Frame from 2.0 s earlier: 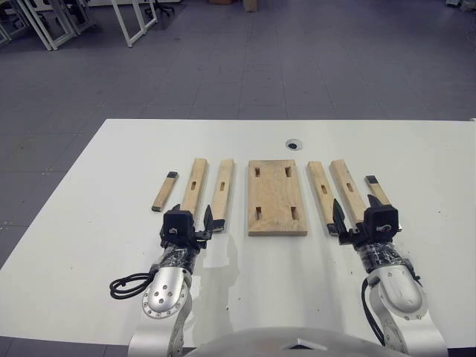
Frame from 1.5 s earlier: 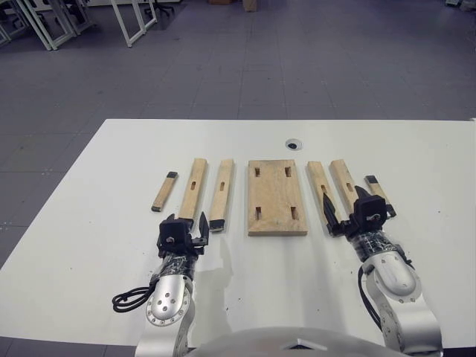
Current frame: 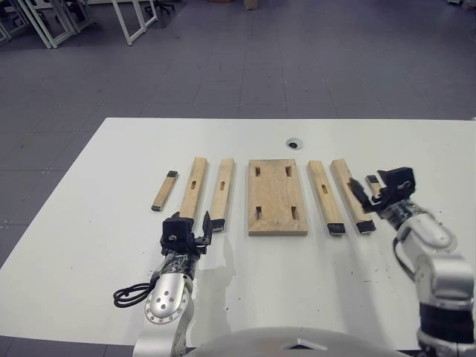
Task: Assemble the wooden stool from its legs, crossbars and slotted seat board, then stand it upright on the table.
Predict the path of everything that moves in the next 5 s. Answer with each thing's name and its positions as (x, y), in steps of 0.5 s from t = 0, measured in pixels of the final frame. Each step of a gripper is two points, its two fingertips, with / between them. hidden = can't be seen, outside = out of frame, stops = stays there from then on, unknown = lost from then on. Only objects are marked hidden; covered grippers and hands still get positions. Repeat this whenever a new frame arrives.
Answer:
short wooden crossbar with black ends: (381, 196) (381, 196) (345, 185) (308, 175) (272, 165) (239, 153) (206, 142) (186, 139) (185, 149) (184, 159) (180, 164)
left gripper: (178, 212)/(207, 210) (178, 205)/(208, 205) (206, 188)/(227, 188) (233, 171)/(246, 172) (260, 154)/(266, 156) (231, 141)/(237, 142) (202, 129)/(209, 129) (184, 126)/(192, 125) (182, 138)/(190, 137) (180, 149)/(188, 148) (175, 155)/(182, 154)
right gripper: (350, 178)/(378, 170) (379, 202)/(403, 197) (343, 193)/(364, 188) (308, 185)/(324, 179) (272, 177)/(285, 170) (275, 189)/(293, 178) (277, 200)/(301, 187) (281, 208)/(309, 193) (285, 210)/(315, 195) (290, 212)/(321, 197) (292, 213)/(324, 198)

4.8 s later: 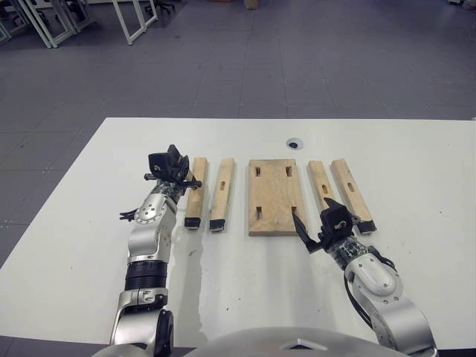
short wooden crossbar with black ends: (183, 165) (174, 163) (166, 161) (173, 163) (175, 165) (178, 164) (180, 165) (182, 168) (188, 177) (193, 176) (195, 171)
slotted wooden stool leg: (196, 192) (194, 192) (193, 191) (193, 191) (193, 191) (194, 191) (195, 192) (194, 194) (196, 202) (201, 201) (204, 196)
left gripper: (179, 156)/(187, 155) (169, 153)/(176, 152) (159, 150)/(165, 149) (167, 151)/(174, 150) (171, 154)/(177, 153) (174, 152)/(180, 151) (176, 154)/(181, 152) (177, 158)/(183, 157) (184, 167)/(190, 165) (188, 160)/(195, 160) (179, 124)/(194, 124)

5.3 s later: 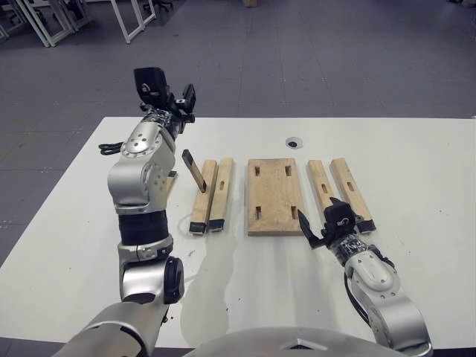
short wooden crossbar with black ends: (195, 171) (195, 171) (195, 171) (195, 171) (195, 171) (189, 154) (174, 84) (213, 89) (253, 94) (282, 99) (306, 93)
slotted wooden stool leg: (204, 196) (204, 196) (204, 196) (204, 196) (204, 196) (203, 180) (210, 115) (253, 119) (296, 124) (324, 129) (339, 125)
left gripper: (167, 85)/(191, 83) (175, 111)/(197, 109) (176, 154)/(202, 154) (176, 202)/(207, 203) (184, 219)/(214, 219) (192, 200)/(208, 199) (197, 147)/(214, 143) (227, 157)/(240, 156) (257, 167)/(266, 169) (267, 175)/(276, 182) (241, 183)/(260, 204)
right gripper: (297, 209)/(329, 197) (298, 205)/(330, 193) (300, 207)/(332, 195) (302, 211)/(334, 199) (303, 211)/(335, 199) (307, 195)/(339, 186) (305, 150)/(333, 149) (303, 139)/(323, 137) (300, 129)/(314, 125) (301, 126)/(310, 122) (319, 118)/(328, 115)

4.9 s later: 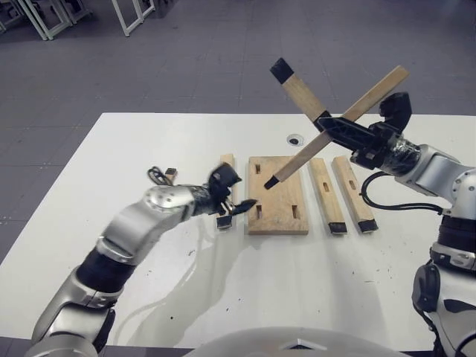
short wooden crossbar with black ends: (303, 95) (317, 83) (306, 94) (298, 140) (304, 159) (294, 173) (285, 177) (282, 170) (272, 164) (268, 162) (268, 162)
slotted wooden stool leg: (336, 127) (348, 117) (338, 123) (331, 158) (339, 178) (330, 190) (320, 189) (317, 179) (307, 170) (303, 167) (303, 167)
wooden seat board with four slots: (276, 197) (276, 197) (259, 226) (253, 249) (254, 250) (254, 247) (256, 243) (258, 238) (255, 233) stops
left gripper: (238, 181)/(258, 201) (253, 193)/(267, 217) (234, 221)/(239, 246) (225, 221)/(228, 244) (220, 219)/(226, 240) (219, 218)/(226, 239) (223, 217)/(233, 237) (228, 214)/(245, 234) (234, 210)/(253, 230) (202, 211)/(220, 231) (184, 219)/(199, 239)
right gripper: (317, 120)/(326, 117) (327, 109)/(336, 106) (315, 120)/(324, 117) (307, 161)/(318, 152) (314, 182)/(326, 172) (303, 197)/(316, 184) (294, 198)/(306, 184) (297, 188)/(308, 172) (297, 180)/(307, 157) (327, 178)/(346, 158) (350, 203)/(376, 192)

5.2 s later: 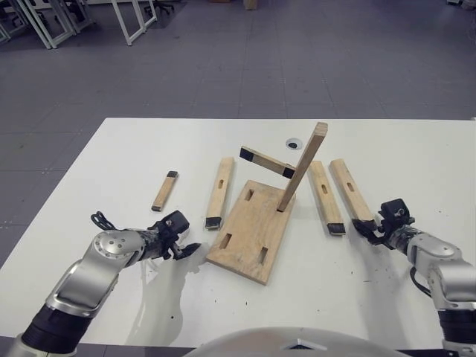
slotted wooden stool leg: (303, 167) (299, 159) (297, 157) (297, 157) (297, 157) (298, 157) (299, 158) (299, 157) (301, 156) (304, 158) (305, 158)
wooden seat board with four slots: (254, 231) (269, 234) (272, 234) (272, 234) (272, 234) (273, 235) (280, 237) (286, 238) stops
slotted wooden stool leg: (353, 196) (354, 193) (300, 152) (248, 135) (216, 143) (196, 145) (209, 173) (221, 178) (228, 174) (234, 171) (235, 170)
left gripper: (187, 224)/(202, 244) (227, 216)/(244, 237) (247, 166)/(259, 176) (256, 139)/(263, 141) (236, 139)/(244, 141) (214, 139)/(222, 144) (229, 170)/(235, 182) (238, 175)/(244, 188) (243, 173)/(250, 186) (247, 171)/(255, 184) (247, 170)/(256, 183)
right gripper: (352, 219)/(378, 212) (352, 210)/(372, 205) (315, 189)/(331, 181) (279, 186)/(293, 173) (278, 210)/(291, 194) (295, 234)/(309, 216) (307, 254)/(318, 231) (320, 251)/(328, 226) (316, 248)/(325, 225) (305, 216)/(316, 199) (277, 160)/(286, 154)

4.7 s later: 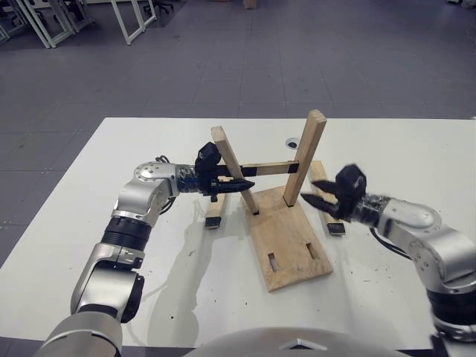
short wooden crossbar with black ends: (270, 169) (270, 169) (272, 170) (273, 174) (273, 177) (276, 179) (279, 181) (280, 180) (276, 169) (274, 162) (274, 162)
slotted wooden stool leg: (304, 158) (305, 158) (309, 155) (309, 161) (310, 166) (313, 169) (316, 172) (318, 172) (312, 164) (309, 158) (309, 158)
wooden seat board with four slots: (285, 239) (285, 237) (289, 232) (285, 237) (282, 241) (282, 243) (282, 245) (281, 245) (272, 233) (267, 225) (267, 225)
slotted wooden stool leg: (235, 170) (236, 170) (243, 169) (240, 171) (238, 173) (241, 173) (243, 174) (245, 171) (242, 159) (241, 151) (241, 151)
left gripper: (247, 170)/(255, 184) (248, 170)/(256, 183) (256, 168)/(263, 183) (253, 171)/(259, 186) (250, 177)/(256, 193) (246, 193)/(252, 216) (243, 209)/(249, 239) (233, 214)/(242, 246) (196, 172)/(220, 195) (165, 168)/(192, 178) (150, 199)/(170, 199)
right gripper: (300, 194)/(311, 182) (263, 138)/(270, 135) (263, 123)/(269, 120) (289, 158)/(295, 154) (310, 192)/(317, 185) (314, 217)/(320, 205) (318, 242)/(323, 225) (319, 258)/(325, 238) (311, 238)/(320, 219) (303, 223)/(315, 205) (298, 220)/(310, 202)

